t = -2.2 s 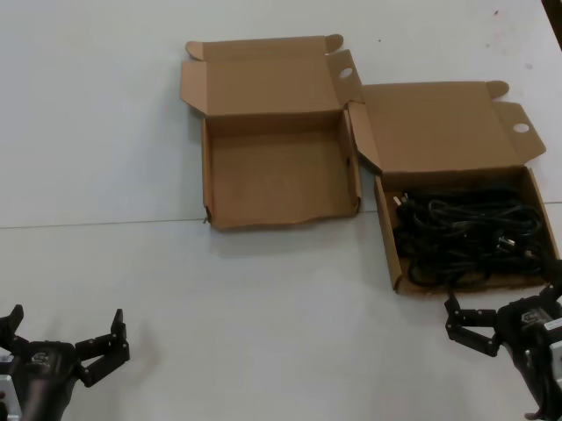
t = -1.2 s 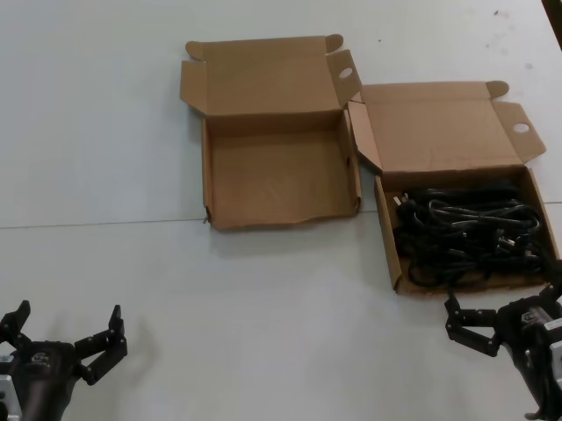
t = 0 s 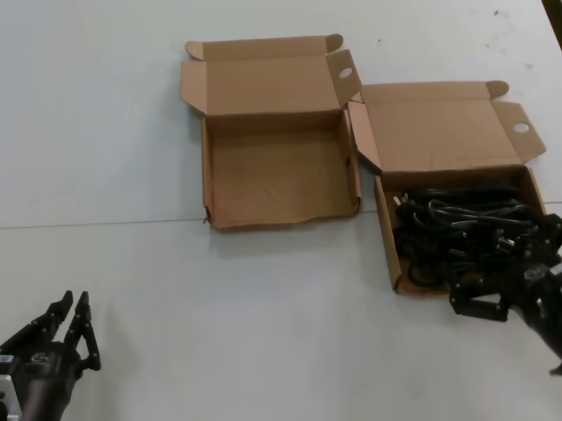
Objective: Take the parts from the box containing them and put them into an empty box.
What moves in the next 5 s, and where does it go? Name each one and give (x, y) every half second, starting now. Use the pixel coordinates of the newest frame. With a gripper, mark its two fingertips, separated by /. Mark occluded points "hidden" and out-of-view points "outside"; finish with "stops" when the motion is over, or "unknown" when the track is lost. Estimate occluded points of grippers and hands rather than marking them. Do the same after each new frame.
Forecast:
robot's right gripper: (446, 263)/(532, 215) (440, 243)/(513, 177) (416, 230)/(480, 154) (399, 235)/(456, 152) (403, 281)/(407, 186) (414, 274)/(413, 182) (415, 266)/(420, 174) (416, 259)/(424, 168) (414, 262)/(425, 170) (416, 261)/(429, 168) (415, 258)/(425, 164)

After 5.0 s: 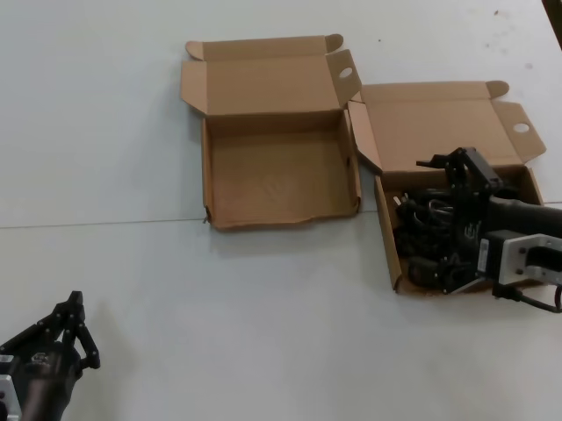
bundled black power cord: (484, 222) (484, 222) (484, 222) (484, 222) (484, 222) (484, 222) (483, 222) (482, 223) (480, 221) (465, 198) (409, 155)
robot's right gripper: (415, 258)/(425, 164) (417, 269)/(412, 176) (425, 271)/(412, 180) (431, 265)/(408, 180) (455, 262)/(452, 173) (458, 274)/(463, 189) (457, 267)/(457, 195) (444, 253)/(443, 212) (444, 232)/(444, 216) (447, 205)/(447, 192) (377, 159)/(377, 145)

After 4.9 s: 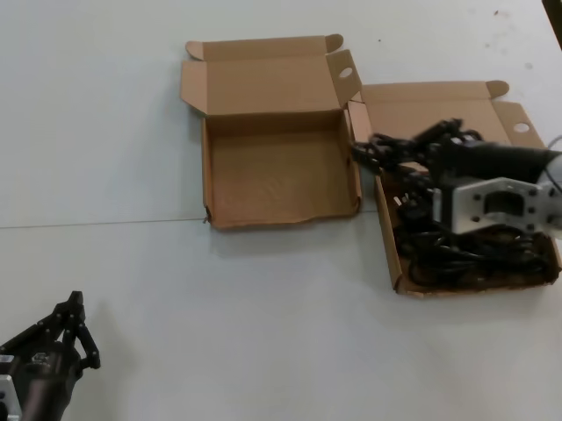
bundled black power cord: (418, 154) (373, 159) (327, 164) (282, 169) stops
robot's left gripper: (94, 286)/(101, 286) (94, 286)/(101, 286) (94, 286)/(101, 286) (94, 286)/(101, 286) (94, 286)/(101, 286) (94, 286)/(101, 286) (92, 286)/(103, 286) (83, 288)/(111, 288) (66, 291)/(125, 291) (49, 298)/(136, 297) (43, 301)/(140, 300)
robot's right gripper: (392, 164)/(392, 151) (327, 155)/(328, 142) (297, 143)/(300, 131) (289, 139)/(296, 119) (303, 138)/(321, 94) (307, 156)/(341, 91) (320, 185)/(377, 104) (343, 205)/(413, 135) (375, 228)/(453, 171) (412, 256)/(498, 213) (451, 287)/(543, 256)

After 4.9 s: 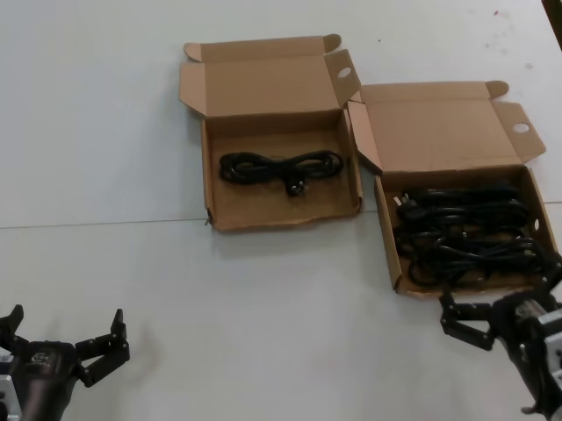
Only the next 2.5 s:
robot's right gripper: (446, 283)/(537, 250) (454, 289)/(546, 259) stops

